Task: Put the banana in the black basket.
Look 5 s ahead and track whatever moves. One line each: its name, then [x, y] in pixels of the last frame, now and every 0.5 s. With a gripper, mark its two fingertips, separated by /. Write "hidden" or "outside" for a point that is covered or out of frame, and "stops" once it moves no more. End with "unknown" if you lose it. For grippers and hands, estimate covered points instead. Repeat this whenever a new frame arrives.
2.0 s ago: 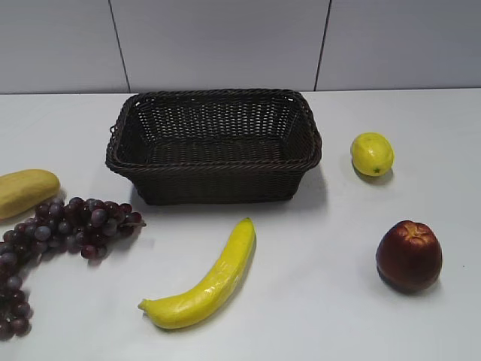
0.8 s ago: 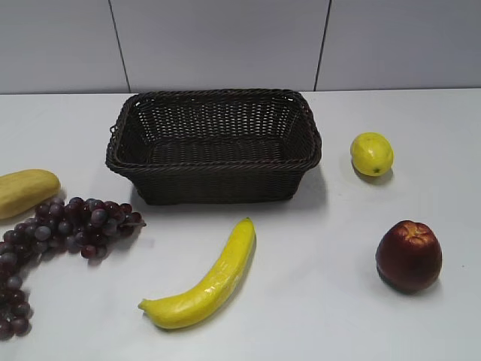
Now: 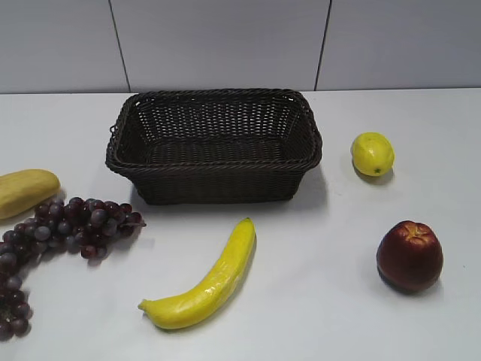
yellow banana: [211, 290] [211, 290] [211, 290] [211, 290] [211, 290] [211, 290] [211, 290] [211, 289] [209, 287] [215, 201] [229, 99]
robot's right gripper: outside outside [344, 182]/[404, 190] [228, 224]/[282, 234] [187, 250]/[237, 265] [193, 269]/[239, 288] [197, 276]/[239, 296] [199, 280]/[234, 297] [206, 281]/[229, 292] [212, 178]/[241, 182] [238, 85]/[265, 80]

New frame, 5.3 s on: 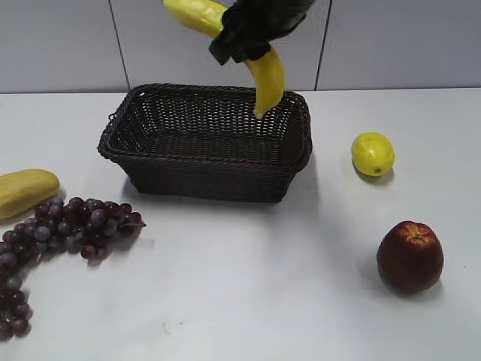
yellow banana: [238, 41] [214, 93] [214, 121] [213, 131] stops
robot's right gripper: [239, 54]/[259, 39] [221, 104]/[223, 82] [220, 123]/[223, 85] [229, 83]/[248, 47] [370, 64]/[412, 52] [458, 96]/outside outside outside outside stops

